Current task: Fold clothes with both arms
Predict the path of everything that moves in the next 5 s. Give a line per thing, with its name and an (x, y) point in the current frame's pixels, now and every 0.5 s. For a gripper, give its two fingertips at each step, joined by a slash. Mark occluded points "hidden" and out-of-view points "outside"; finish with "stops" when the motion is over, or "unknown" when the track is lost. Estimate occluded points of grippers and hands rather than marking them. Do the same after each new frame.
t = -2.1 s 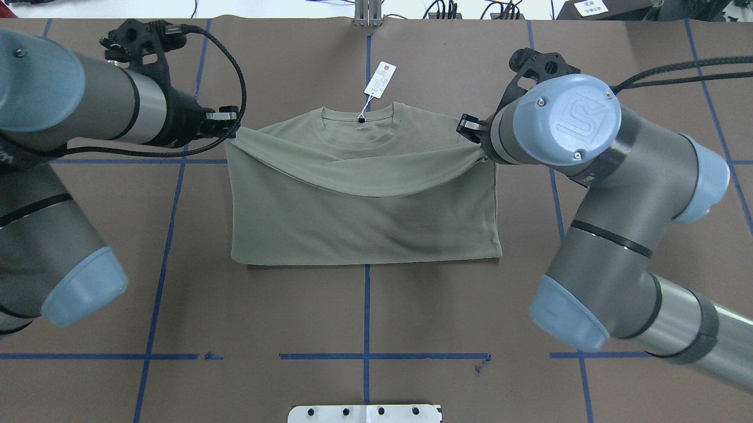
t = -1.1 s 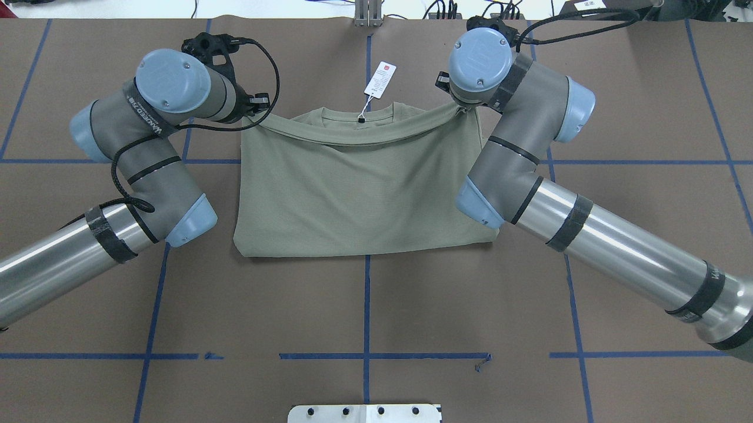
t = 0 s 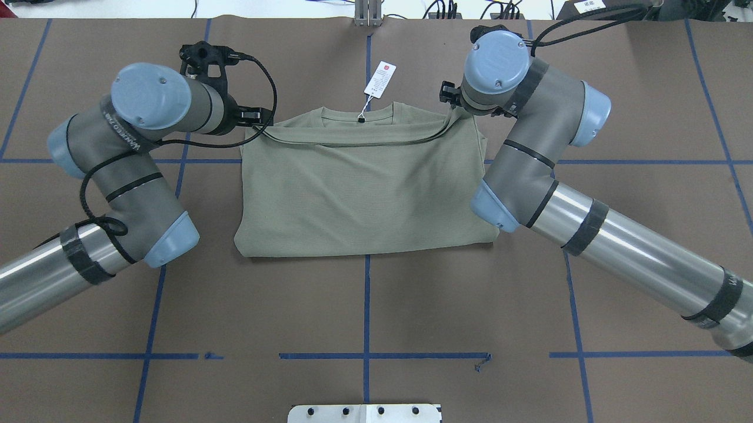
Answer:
olive green T-shirt: (365, 182) (365, 182) (365, 182) (365, 182) (365, 182) (337, 177) (307, 167) (278, 140) (269, 134) stops
robot's left gripper: (228, 120)/(264, 121) (217, 183)/(258, 183) (235, 237)/(265, 230) (239, 241)/(264, 235) (253, 237)/(255, 237) (229, 221)/(230, 221) (170, 131)/(171, 131) (179, 61)/(180, 61) (171, 48)/(189, 52) (153, 61)/(192, 70) (149, 64)/(189, 73)
robot's right gripper: (457, 105)/(489, 112) (459, 107)/(502, 115) (459, 107)/(502, 115) (459, 107)/(502, 115) (459, 107)/(502, 116) (459, 108)/(501, 116) (453, 110)/(496, 119) (448, 111)/(490, 120) (425, 114)/(467, 127) (361, 111)/(397, 129) (340, 121)/(370, 136)

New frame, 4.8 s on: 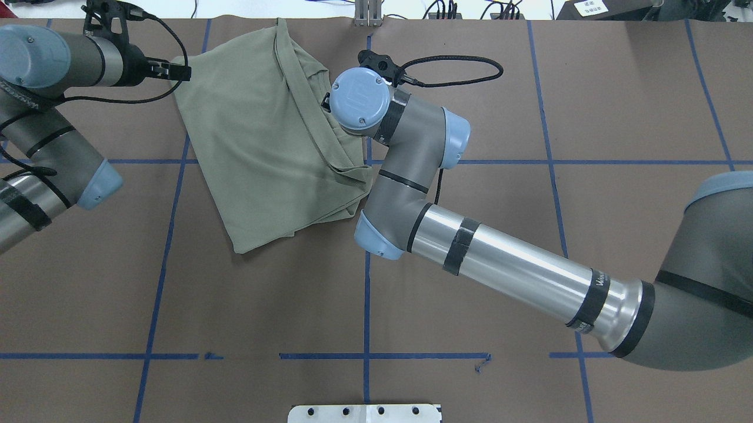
olive green T-shirt: (269, 134) (269, 134) (269, 134) (270, 135) (271, 136) (274, 139) (312, 174) (342, 202) (364, 221) stops
robot's left gripper: (149, 63)/(189, 72) (149, 65)/(189, 74) (150, 65)/(190, 74) (150, 65)/(190, 74) (150, 66)/(190, 75) (151, 66)/(191, 75) (153, 66)/(192, 75) (154, 66)/(193, 75) (156, 67)/(196, 75) (162, 73)/(202, 79) (163, 74)/(202, 80)
robot's right gripper: (343, 115)/(374, 132) (343, 129)/(369, 141) (345, 138)/(367, 148) (346, 144)/(365, 152) (355, 147)/(356, 148) (363, 154)/(363, 154) (395, 213)/(396, 213) (438, 261)/(439, 261) (429, 261)/(450, 263) (406, 264)/(451, 262) (391, 291)/(422, 282)

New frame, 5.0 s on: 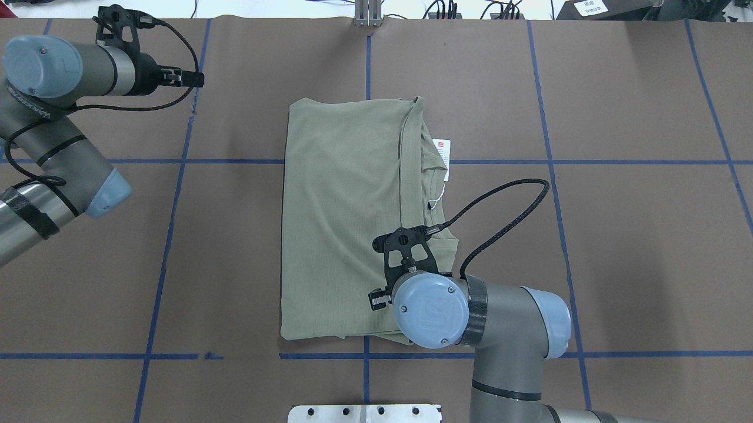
robot's left gripper: (163, 74)/(202, 80) (163, 75)/(202, 80) (164, 79)/(202, 83) (164, 80)/(203, 84) (166, 81)/(204, 85) (167, 81)/(205, 85) (169, 83)/(207, 87) (170, 84)/(208, 88) (180, 89)/(217, 92) (234, 152)/(268, 142) (264, 259)/(298, 246)
robot's right gripper: (392, 289)/(423, 281) (398, 282)/(422, 269) (410, 288)/(433, 274) (418, 290)/(424, 286) (430, 286)/(430, 286) (451, 285)/(452, 285) (461, 287)/(462, 287) (463, 302)/(463, 302) (449, 298)/(467, 305) (422, 267)/(459, 288) (427, 256)/(462, 279)

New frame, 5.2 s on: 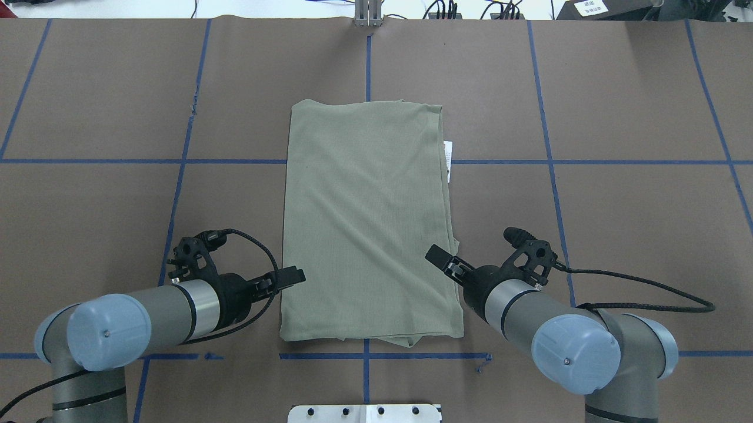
robot's left gripper: (267, 288)/(303, 273) (278, 322)/(309, 305) (279, 330)/(310, 313) (282, 337)/(312, 321) (292, 338)/(309, 329) (306, 330)/(307, 329) (307, 321)/(308, 320) stops
robot's right gripper: (431, 252)/(465, 275) (433, 249)/(468, 273) (433, 249)/(467, 273) (433, 249)/(468, 273) (433, 251)/(467, 274) (427, 248)/(454, 269) (417, 268)/(442, 290) (418, 306)/(447, 328) (417, 316)/(446, 337) (418, 312)/(442, 331) (412, 308)/(433, 324)

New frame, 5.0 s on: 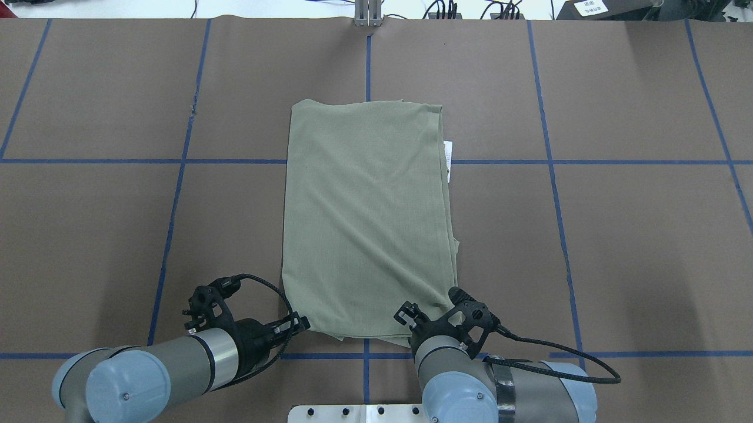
olive green T-shirt: (369, 222) (369, 222) (369, 241) (369, 262) (369, 283) (368, 275) (366, 263) (364, 253) (364, 247) stops
robot's left gripper: (307, 322)/(308, 322) (307, 322)/(308, 321) (309, 322)/(311, 321) (298, 336)/(299, 335) (282, 348)/(283, 347) (302, 310)/(304, 310) (298, 238)/(299, 237) (299, 200)/(301, 199) (297, 189)/(298, 188) (295, 189)/(299, 188) (267, 174)/(303, 173)
robot's right gripper: (412, 308)/(434, 325) (416, 308)/(421, 313) (416, 303)/(418, 305) (433, 325)/(436, 327) (445, 336)/(448, 339) (423, 309)/(426, 311) (416, 258)/(418, 260) (409, 225)/(412, 227) (401, 200)/(403, 202) (404, 189)/(409, 193) (384, 185)/(421, 205)

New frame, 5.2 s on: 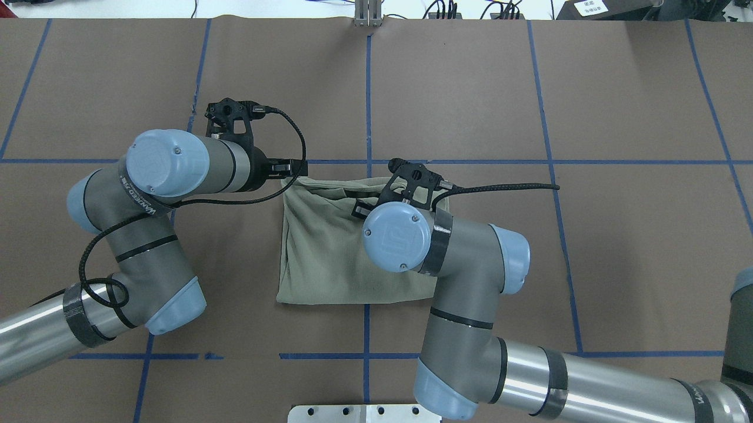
olive green T-shirt: (365, 242) (365, 242) (366, 239) (366, 239) (366, 239) (366, 239) (366, 239) (368, 236) (372, 230) stops
robot's left gripper: (260, 171)/(302, 170) (258, 171)/(300, 170) (258, 171)/(300, 170) (259, 171)/(300, 170) (258, 172)/(300, 171) (257, 172)/(299, 171) (254, 175)/(295, 174) (254, 175)/(296, 174) (255, 176)/(296, 174) (256, 178)/(297, 176) (268, 189)/(308, 184)
robot's right gripper: (373, 209)/(415, 227) (379, 218)/(421, 227) (425, 161)/(465, 168) (433, 125)/(473, 131) (390, 143)/(427, 157) (392, 170)/(417, 180) (394, 179)/(404, 183) (401, 178)/(402, 178) (417, 166)/(418, 166) (415, 154)/(431, 159) (425, 120)/(468, 124)

